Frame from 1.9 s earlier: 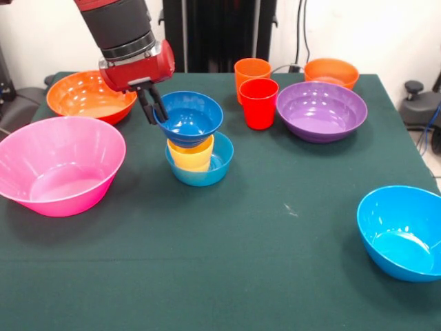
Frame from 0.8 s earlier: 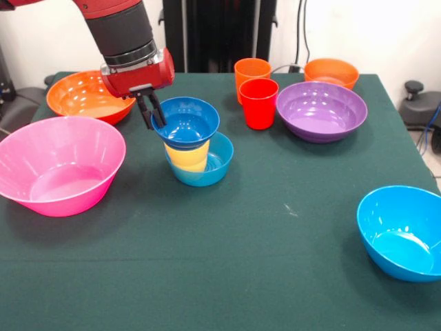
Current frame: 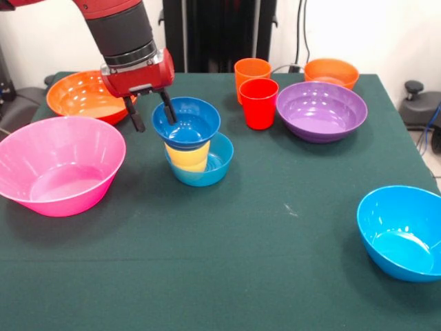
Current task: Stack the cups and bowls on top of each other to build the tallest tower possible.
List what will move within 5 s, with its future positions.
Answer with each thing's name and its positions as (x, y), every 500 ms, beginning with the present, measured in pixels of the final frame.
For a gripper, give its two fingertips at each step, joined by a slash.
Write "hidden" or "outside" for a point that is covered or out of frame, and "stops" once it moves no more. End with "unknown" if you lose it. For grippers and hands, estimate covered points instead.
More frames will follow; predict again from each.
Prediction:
gripper: (173, 125)/(150, 130) (177, 125)/(153, 131) (173, 118)/(149, 123) (163, 105)/(136, 109) (181, 76)/(153, 78) (220, 52)/(193, 54) (239, 52)/(212, 54) (249, 54)/(223, 54) (258, 50)/(232, 51) (271, 44)/(244, 44) (283, 43)/(255, 43)

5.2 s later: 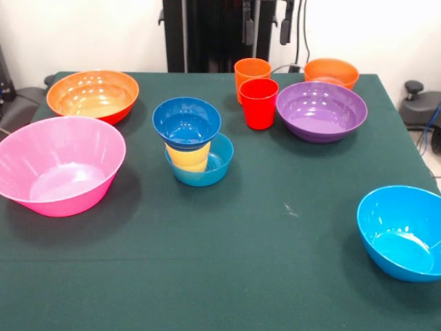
gripper: (283, 43)/(256, 44) (287, 44)/(260, 44) (293, 43)/(265, 43) (289, 47)/(260, 46) (295, 69)/(266, 67) (297, 96)/(269, 94) (292, 102)/(265, 100) (293, 105)/(267, 101) (315, 104)/(289, 99) (333, 110)/(309, 103) (335, 117)/(313, 109)

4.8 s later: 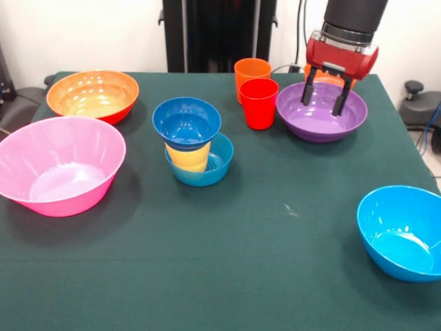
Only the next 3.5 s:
gripper: (333, 114)/(310, 106) (340, 116)/(318, 108) (355, 112)/(332, 104) (369, 114)/(347, 105) (359, 117)/(339, 107) (342, 122)/(323, 112) (336, 121)/(317, 110) (359, 98)/(336, 89)

